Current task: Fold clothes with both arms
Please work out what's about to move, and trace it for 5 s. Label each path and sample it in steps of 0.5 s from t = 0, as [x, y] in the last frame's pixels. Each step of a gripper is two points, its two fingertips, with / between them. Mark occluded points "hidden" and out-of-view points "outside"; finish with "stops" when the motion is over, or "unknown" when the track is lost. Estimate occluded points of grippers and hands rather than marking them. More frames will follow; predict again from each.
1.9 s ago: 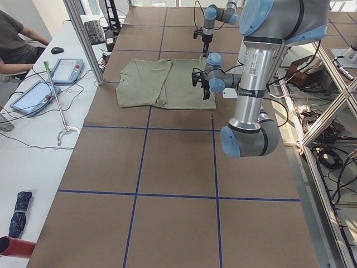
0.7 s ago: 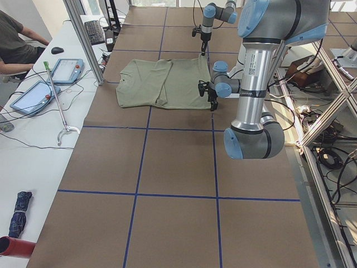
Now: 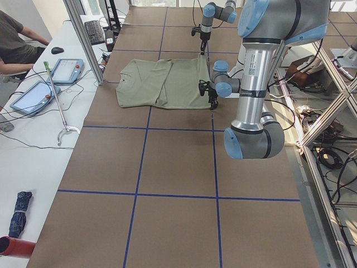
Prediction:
olive green shirt: [165, 84] [165, 84] [165, 84] [167, 82] [174, 80] [185, 79] [187, 79] [180, 81] [173, 82] [170, 83] [169, 83]
robot's left gripper: [211, 110]/[210, 103] [212, 109]/[211, 104] [212, 106]/[212, 105] [214, 98]/[214, 98] [220, 89]/[220, 89] [238, 79]/[238, 78] [230, 78]/[230, 78] [205, 82]/[205, 81] [184, 85]/[184, 85] [161, 92]/[161, 91] [153, 102]/[153, 102]
robot's right gripper: [202, 55]/[202, 55] [202, 55]/[202, 55] [202, 55]/[202, 55] [203, 53]/[203, 53] [211, 47]/[211, 46] [222, 40]/[222, 40] [214, 40]/[214, 39] [192, 41]/[192, 40] [170, 42]/[170, 42] [158, 46]/[158, 46] [154, 51]/[155, 51]

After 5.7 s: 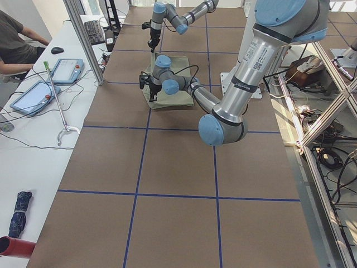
robot's left gripper: [151, 102]/[151, 102] [146, 104]/[146, 103] [145, 103]/[145, 102] [145, 103]/[145, 103] [145, 104]/[144, 101] [145, 104]/[145, 96] [147, 101]/[146, 91] stops
robot's right gripper: [152, 53]/[153, 53] [151, 53]/[152, 53] [150, 52]/[150, 52] [149, 52]/[149, 52] [149, 53]/[150, 53] [148, 54]/[153, 51] [166, 52]/[170, 49] [178, 58]/[181, 54] [180, 61]/[184, 57] [181, 61]/[183, 59] [184, 57]/[185, 57]

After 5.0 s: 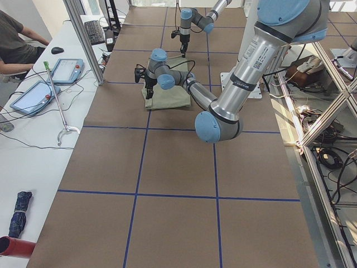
olive green shirt: [167, 83] [176, 78] [186, 72] [191, 69] [191, 70] [191, 70] [191, 70] [191, 70] [190, 71] [189, 72] [183, 78]
robot's left gripper: [147, 99]/[147, 89] [147, 99]/[147, 89] [148, 99]/[147, 89] [149, 97]/[148, 87] [162, 93]/[162, 82] [183, 93]/[182, 82] [191, 97]/[188, 86] [191, 98]/[189, 89] [191, 94]/[191, 94] [184, 96]/[184, 96] [168, 100]/[167, 100]
robot's right gripper: [184, 58]/[184, 58] [196, 53]/[196, 53] [215, 50]/[215, 50] [220, 51]/[220, 50] [201, 47]/[203, 44] [189, 43]/[191, 41] stops

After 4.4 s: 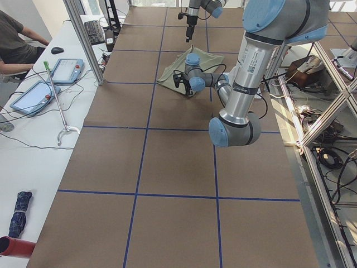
olive green shirt: [190, 71] [184, 77] [179, 79] [173, 81] [168, 83] [164, 84] [160, 84] stops
robot's left gripper: [187, 95]/[187, 95] [171, 99]/[171, 99] [153, 102]/[153, 102] [140, 98]/[140, 97] [131, 92]/[131, 91] [126, 88]/[126, 87] [121, 88]/[121, 88] [115, 91]/[116, 82] [123, 96]/[126, 85] [138, 91]/[141, 79] [144, 92]/[147, 80]
robot's right gripper: [187, 43]/[190, 41] [187, 43]/[190, 41] [187, 43]/[189, 41] [187, 43]/[189, 41] [187, 43]/[189, 41] [186, 43]/[189, 41] [186, 44]/[188, 42] [183, 47]/[186, 44] [180, 51]/[182, 45] [179, 62]/[180, 55] [186, 71]/[186, 62]

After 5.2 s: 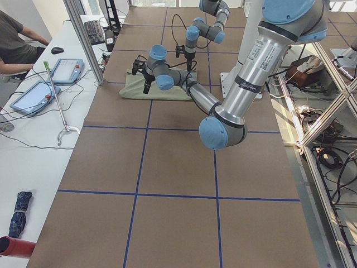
robot's right gripper: [188, 73]/[188, 64] [191, 74]/[190, 65] [191, 74]/[191, 65] [190, 72]/[190, 63] [188, 68]/[188, 60] [184, 61]/[184, 53] [175, 66]/[174, 58] [174, 72]/[173, 63] [176, 72]/[175, 64] [174, 69]/[173, 61] [173, 64]/[172, 56]

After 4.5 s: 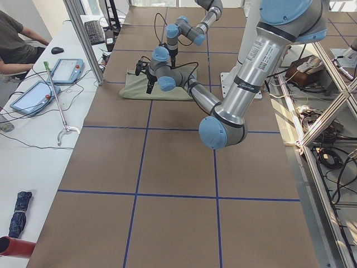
robot's left gripper: [148, 93]/[151, 81] [148, 92]/[152, 80] [147, 90]/[151, 78] [145, 89]/[149, 77] [144, 89]/[148, 77] [144, 89]/[148, 76] [144, 88]/[148, 76] [144, 88]/[148, 76] [144, 88]/[148, 76] [144, 88]/[148, 76] [141, 88]/[145, 76]
robot's right gripper: [174, 69]/[173, 60] [172, 63]/[172, 55] [163, 63]/[163, 55] [152, 69]/[151, 60] [151, 71]/[151, 63] [152, 72]/[152, 64] [153, 72]/[153, 64] [152, 70]/[151, 62] [151, 67]/[151, 59] [147, 65]/[147, 57] [139, 70]/[139, 62]

